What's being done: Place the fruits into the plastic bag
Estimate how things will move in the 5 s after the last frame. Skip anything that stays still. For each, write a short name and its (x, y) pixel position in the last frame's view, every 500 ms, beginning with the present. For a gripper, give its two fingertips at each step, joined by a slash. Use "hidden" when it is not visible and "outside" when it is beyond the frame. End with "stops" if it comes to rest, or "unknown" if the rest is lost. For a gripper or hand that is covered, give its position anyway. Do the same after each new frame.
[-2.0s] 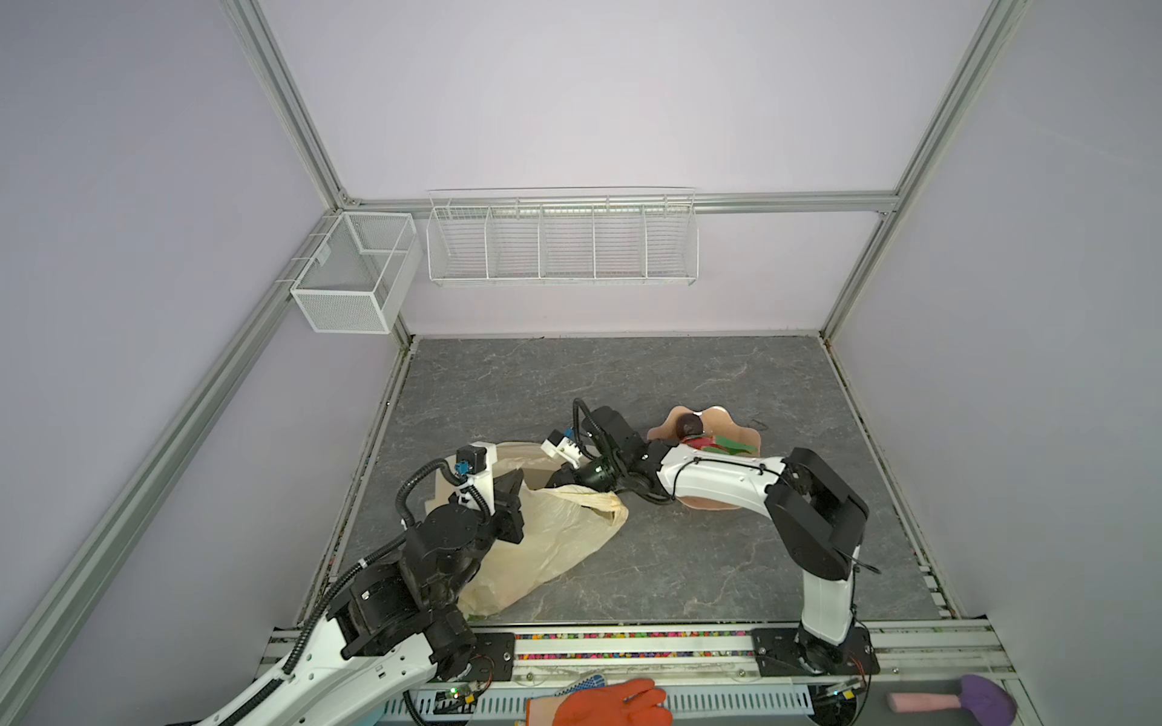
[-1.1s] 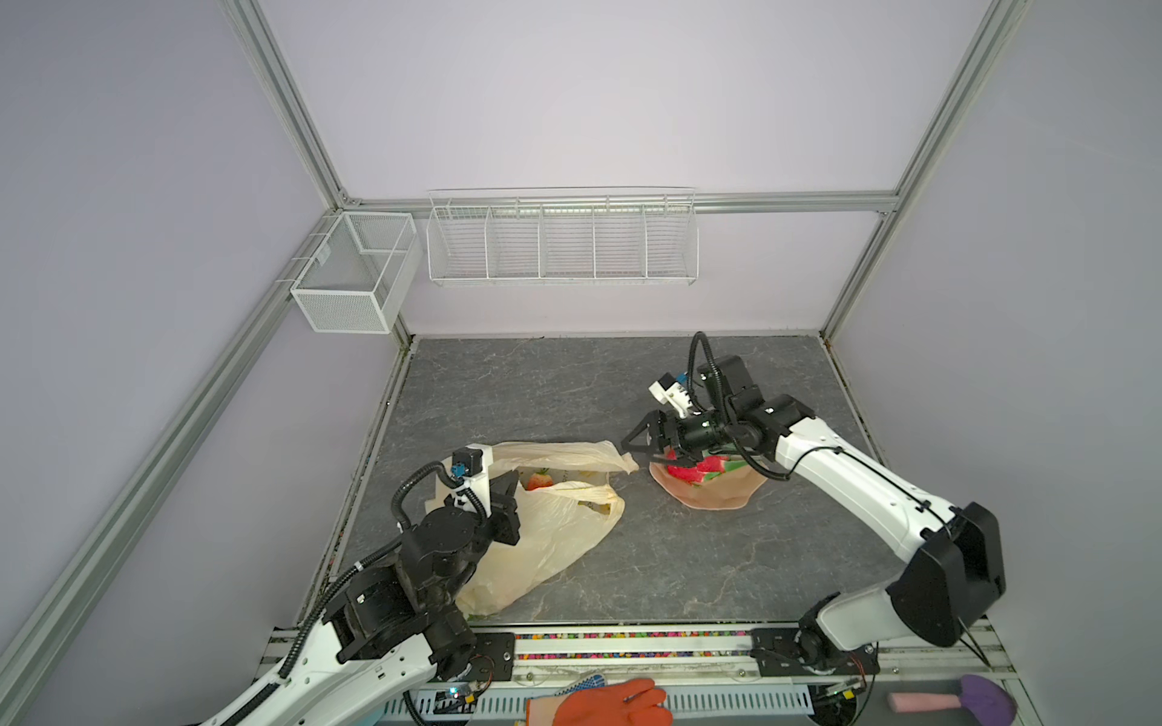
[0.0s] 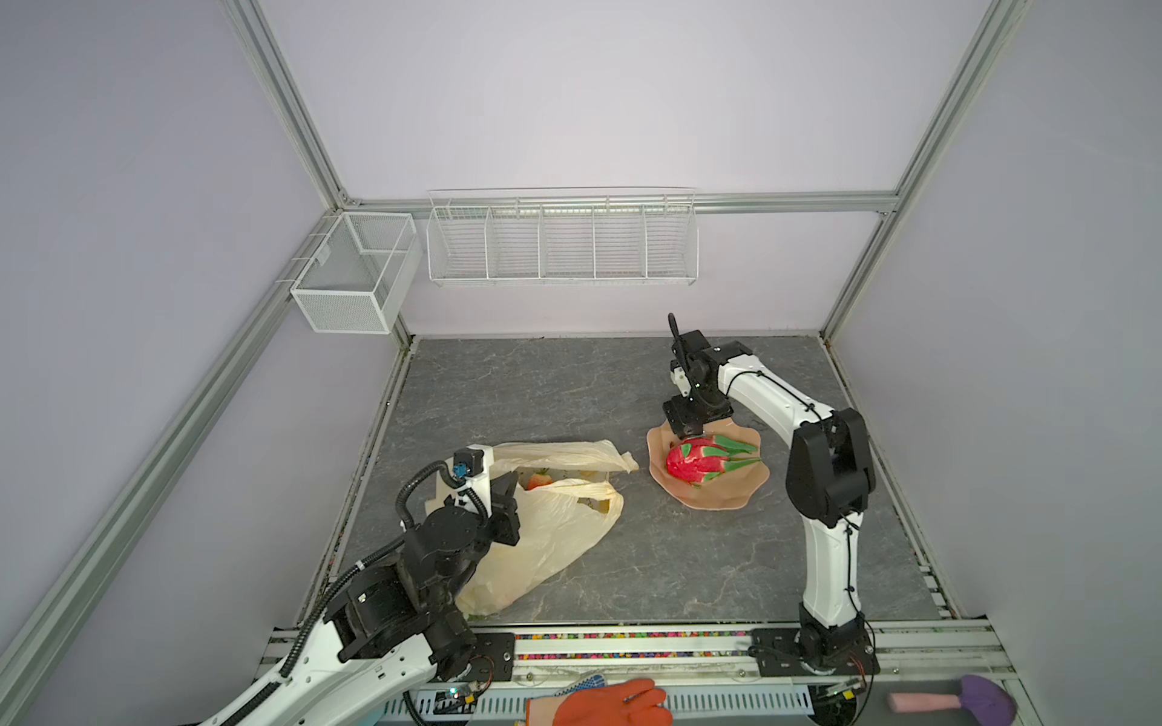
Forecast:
dark round fruit: (690, 427) (690, 425) (691, 419) (662, 429) (624, 447) hidden hidden hidden hidden hidden hidden
robot's right gripper: (674, 429)/(709, 418) (674, 432)/(706, 422) (683, 428)/(705, 421) (664, 404)/(685, 403) (612, 449)/(626, 453) (564, 493)/(578, 496) (523, 531)/(547, 539) (564, 494)/(587, 503) (638, 465)/(669, 470) (692, 467)/(722, 443) (689, 467)/(709, 437)

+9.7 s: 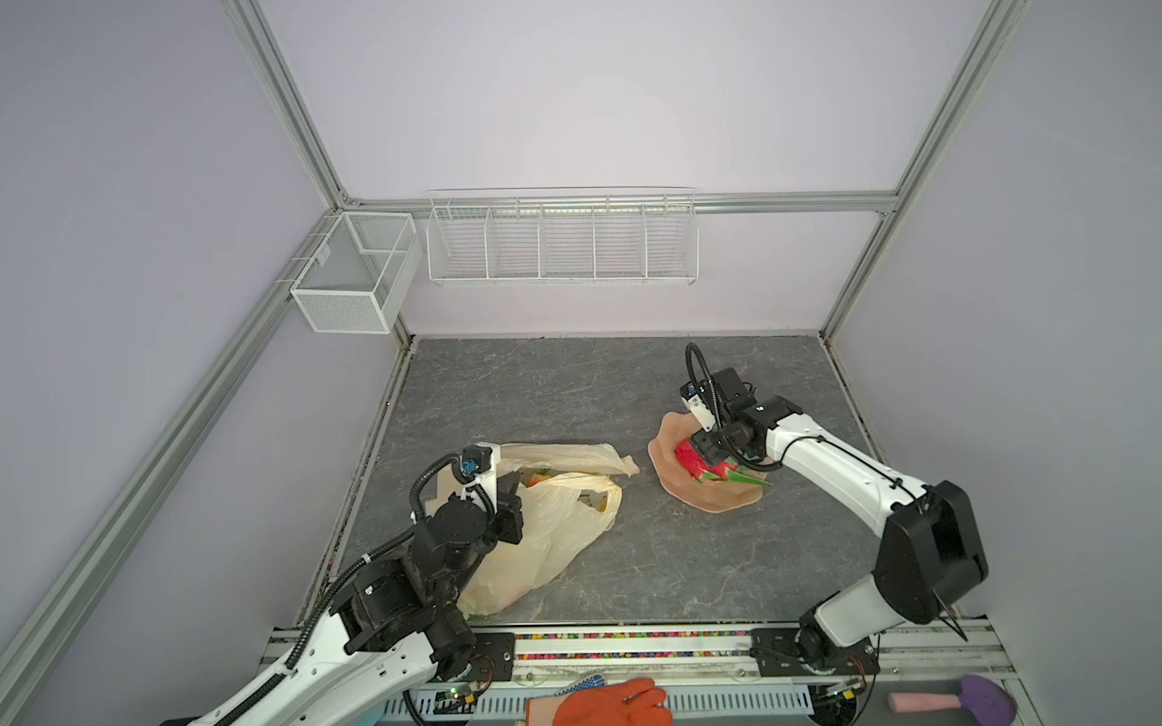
red and green dragon fruit: (710, 461) (710, 461) (710, 461) (711, 463) (723, 470) (730, 475) stops
peach scalloped plate: (708, 461) (708, 461) (708, 461) (710, 463) (714, 469) (715, 470) (721, 471) (732, 473) stops
robot's right gripper: (700, 448)/(726, 429) (690, 452)/(718, 426) (690, 455)/(710, 427) (690, 463)/(709, 436) (690, 473)/(709, 447) (695, 478)/(716, 452) (693, 456)/(706, 442) (698, 444)/(730, 426) (713, 481)/(754, 496) (710, 473)/(749, 492) (712, 464)/(750, 483)

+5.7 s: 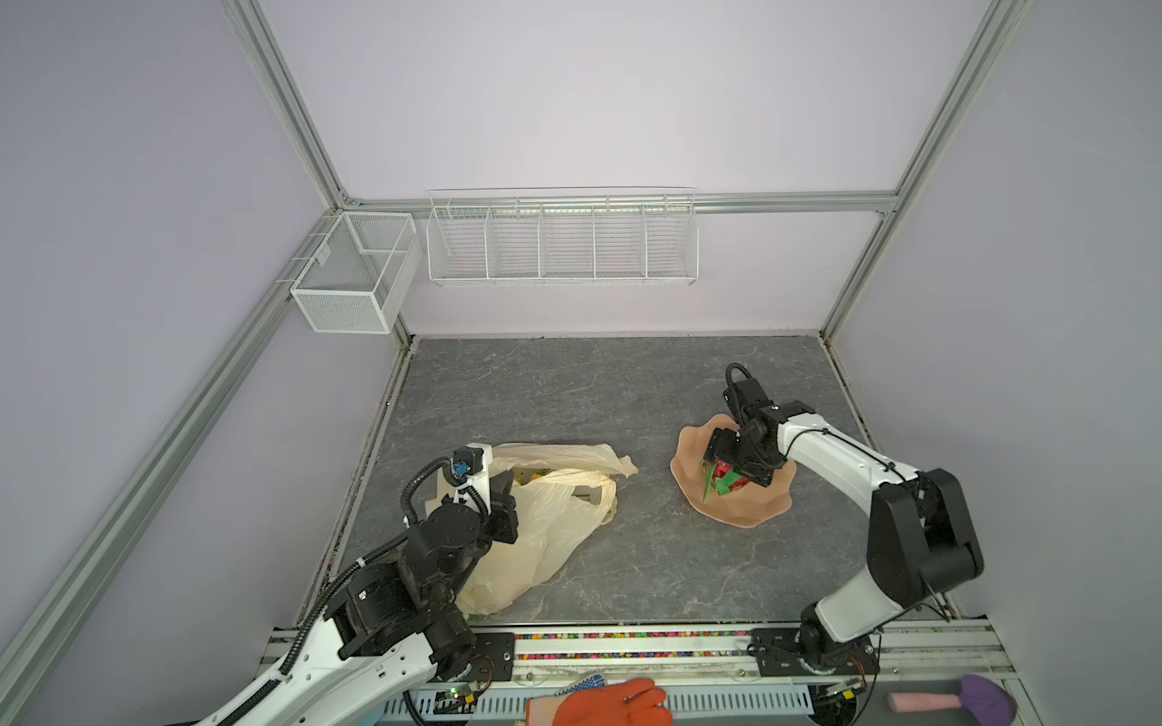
red and green dragon fruit: (730, 474) (739, 462) (689, 464) (625, 470) (594, 493) (570, 481) (572, 482) (570, 497) (569, 494) (566, 494) hidden
robot's left gripper: (511, 474)/(511, 474) (511, 474)/(511, 474) (517, 476)/(517, 476) (519, 475)/(519, 475) (524, 471)/(524, 471) (536, 475)/(536, 475) (544, 470)/(544, 470) (545, 463)/(545, 463) (536, 464)/(536, 464) (555, 477)/(555, 477) (566, 473)/(567, 473)
robot's right gripper: (711, 459)/(748, 476) (724, 451)/(764, 465) (665, 443)/(697, 443) (619, 477)/(641, 472) (590, 507)/(609, 500) (567, 491)/(587, 490) (557, 483)/(578, 486) (537, 498)/(565, 502) (546, 495)/(578, 499) (533, 487)/(564, 499) (533, 499)/(565, 517)

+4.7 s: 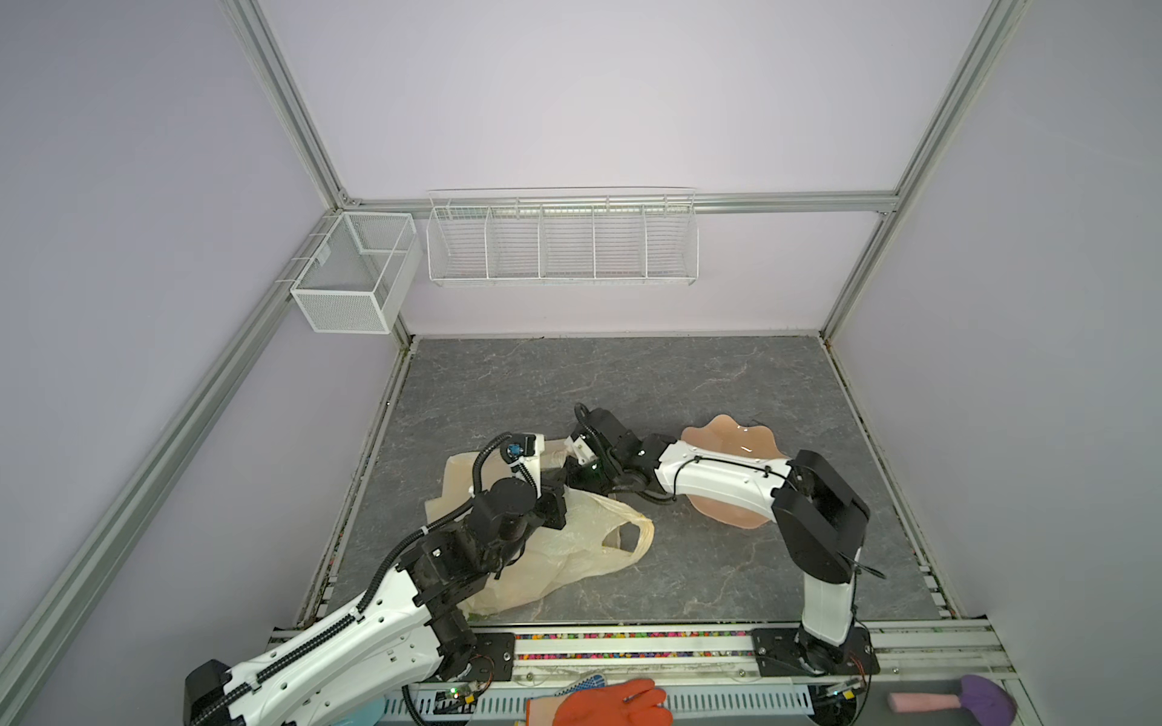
robot's left gripper: (564, 472)/(564, 472) (568, 476)/(568, 476) (564, 489)/(564, 489) (549, 504)/(549, 504) (563, 495)/(563, 495) (573, 489)/(573, 489) (553, 485)/(553, 485) (532, 481)/(532, 481) (527, 481)/(527, 481) (514, 440)/(542, 442) (621, 450)/(649, 479)
robot's right gripper: (531, 493)/(563, 508) (535, 500)/(567, 519) (543, 493)/(575, 514) (547, 473)/(578, 492) (546, 478)/(575, 494) (542, 477)/(571, 494) (538, 477)/(566, 494) (544, 492)/(572, 506) (598, 470)/(628, 470) (624, 454)/(648, 437) (613, 443)/(635, 424)

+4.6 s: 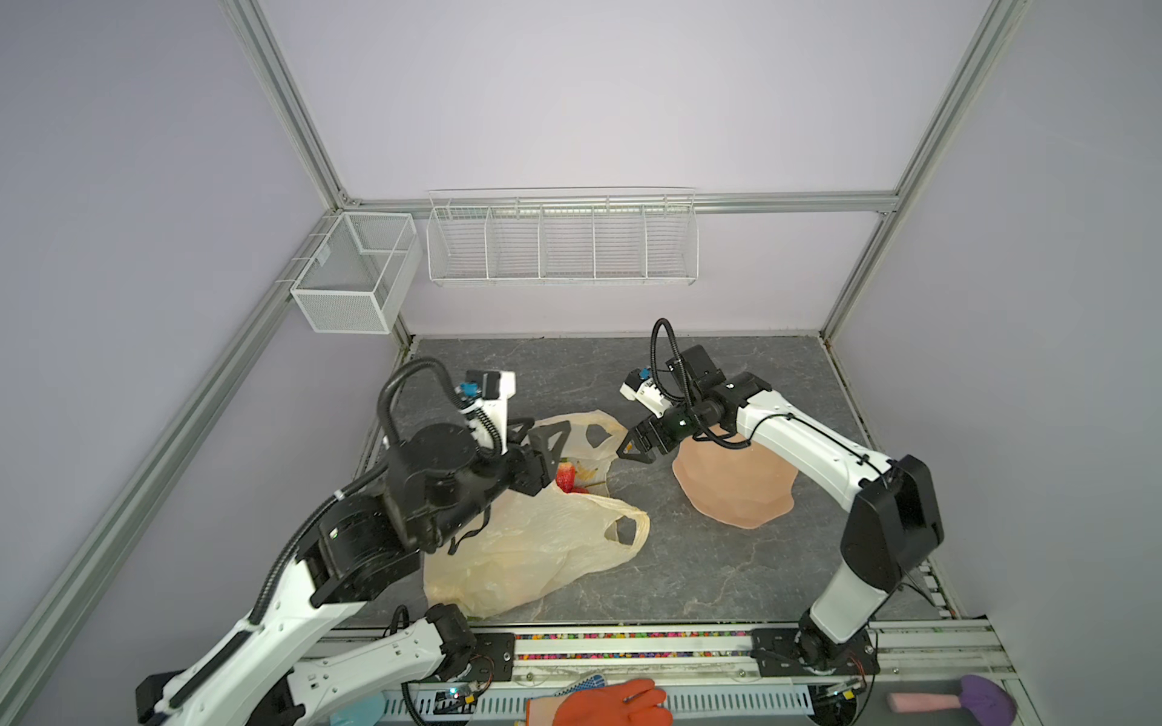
cream plastic bag: (532, 519) (532, 519) (532, 519) (532, 518) (534, 516) (534, 515) (534, 515) (530, 513) (530, 507) (582, 456) (596, 436)
red and green dragon fruit: (565, 481) hidden hidden hidden hidden hidden hidden hidden hidden (611, 439) (625, 431)
robot's left gripper: (537, 419)/(569, 427) (632, 457)/(655, 490) (655, 490)/(663, 528) (637, 506)/(639, 542) (624, 529)/(624, 541) (637, 498)/(639, 536) (638, 527)/(638, 535) (635, 521)/(635, 521) (611, 500)/(611, 500) (581, 376)/(581, 376) (551, 298)/(551, 298)
robot's right gripper: (618, 454)/(642, 436) (612, 441)/(633, 422) (607, 435)/(627, 418) (606, 438)/(627, 422) (604, 440)/(626, 423) (603, 441)/(624, 425) (603, 441)/(622, 426) (609, 433)/(610, 432) (620, 417)/(621, 416) (660, 330)/(661, 330) (698, 295)/(700, 295)

